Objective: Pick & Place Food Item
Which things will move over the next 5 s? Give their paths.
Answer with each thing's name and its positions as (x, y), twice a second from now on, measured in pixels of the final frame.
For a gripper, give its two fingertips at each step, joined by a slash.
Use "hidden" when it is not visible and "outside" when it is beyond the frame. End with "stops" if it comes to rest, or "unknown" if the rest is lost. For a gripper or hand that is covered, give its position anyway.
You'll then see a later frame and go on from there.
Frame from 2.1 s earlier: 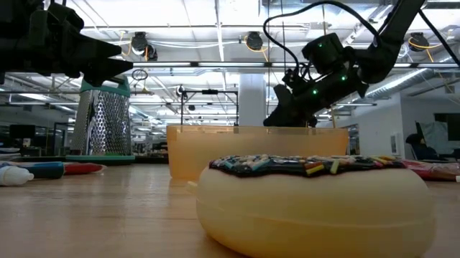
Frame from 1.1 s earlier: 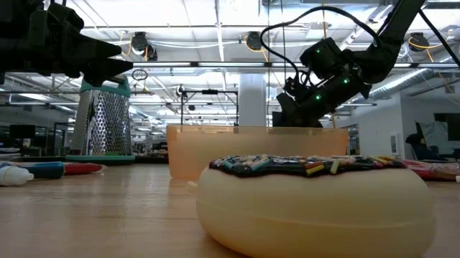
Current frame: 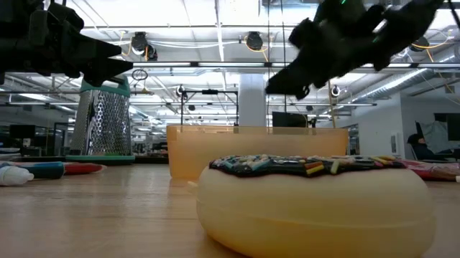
robot's right gripper: (271, 82)/(267, 90) (425, 114)/(403, 124) outside outside outside outside outside outside outside outside outside

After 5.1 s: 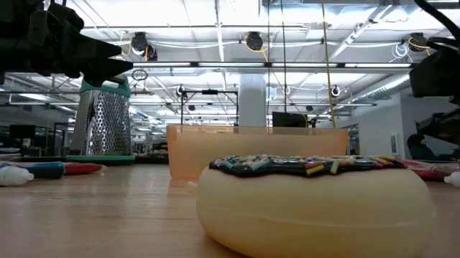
white-capped tube: (456, 179) (455, 180) (448, 178) (436, 162) (418, 135) (342, 111) (282, 91) hidden hidden hidden hidden
robot's right gripper: outside outside outside/(458, 182) outside (424, 133)/(411, 138) (301, 89)/(298, 92) (271, 96)/(273, 98) (268, 134)/(270, 135) (271, 136)/(274, 137) (270, 130)/(275, 133) (302, 81)/(302, 90)

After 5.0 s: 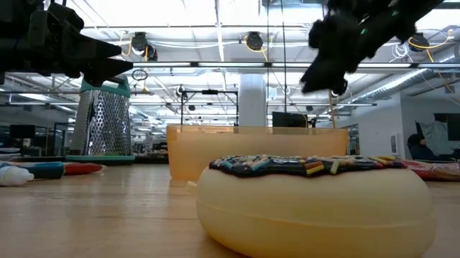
red snack pouch: (427, 170) (427, 170) (427, 170) (427, 170) (427, 170) (425, 169) (400, 161) (354, 135) (323, 96) (304, 79) (295, 93)
robot's right gripper: (302, 81)/(302, 90) (339, 22)/(332, 44) (382, 112)/(382, 117) (374, 146)/(376, 147) (380, 167)/(382, 167) (387, 173)/(387, 173) (355, 146)/(355, 146) (334, 108)/(334, 108) (318, 64)/(318, 64) (293, 41)/(293, 41) (283, 72)/(283, 72)

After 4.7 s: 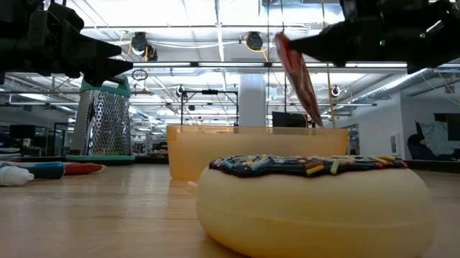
red snack pouch: (298, 78) (293, 103) hidden hidden hidden hidden hidden hidden hidden hidden hidden
blue-frosted toy donut: hidden hidden hidden hidden hidden hidden hidden hidden hidden (424, 49) (330, 50)
robot's left gripper: (133, 64)/(121, 50) (133, 64)/(121, 50) (133, 64)/(121, 50) (133, 64)/(121, 50) (133, 64)/(121, 50) (133, 64)/(121, 50) (133, 64)/(121, 50) (133, 64)/(121, 50) (133, 64)/(121, 50) (133, 64)/(121, 50) (132, 44)/(120, 25)
robot's right gripper: (288, 44)/(288, 44) (283, 82)/(283, 82) (287, 80)/(285, 81) (299, 58)/(288, 69) outside outside outside/(443, 51) outside outside outside (308, 38)/(307, 38)

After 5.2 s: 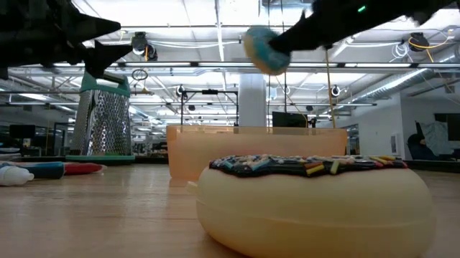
blue-frosted toy donut: (267, 50) (233, 79) (232, 63) (223, 62) (215, 61) (211, 85) (214, 119) (216, 136) (217, 139) hidden hidden
robot's left gripper: (133, 48)/(121, 27) (168, 50)/(172, 31) (217, 51)/(230, 45) (226, 52)/(236, 47) (217, 41)/(221, 40) (214, 74)/(215, 73) (225, 112)/(225, 111) (226, 130)/(227, 129) (227, 133)/(228, 132) (220, 136)/(225, 137) (219, 125)/(226, 127)
robot's right gripper: (268, 49)/(269, 49) (237, 77)/(238, 77) (237, 62)/(238, 61) (234, 58)/(235, 58) (231, 61)/(236, 62) (248, 45)/(253, 49) (261, 45)/(266, 48) (262, 44)/(266, 46) (264, 50)/(269, 52) stops

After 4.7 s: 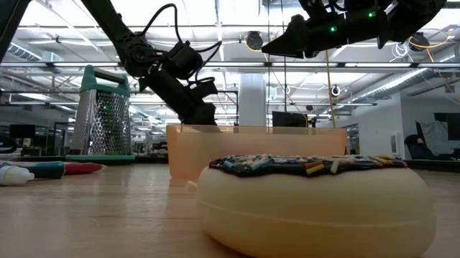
chocolate-frosted toy donut: (316, 209) (316, 209) (316, 209) (316, 209) (316, 209) (316, 209) (317, 210) (315, 209) (295, 198) (239, 21) (237, 12)
robot's left gripper: (216, 135)/(223, 138) (218, 115)/(225, 117) (227, 83)/(226, 71) (191, 32)/(180, 5) (197, 7)/outside (207, 7)/outside (208, 12)/outside (208, 14)/outside (207, 15)/outside (208, 13)/outside (220, 2)/outside
robot's right gripper: (264, 50)/(269, 52) (264, 51)/(269, 53) (264, 51)/(269, 53) (262, 31)/(264, 35) outside (326, 74)/(302, 99) (343, 131)/(318, 158) (341, 157)/(319, 182) (304, 165)/(302, 167) (262, 19)/(262, 19) (254, 12)/(254, 12)

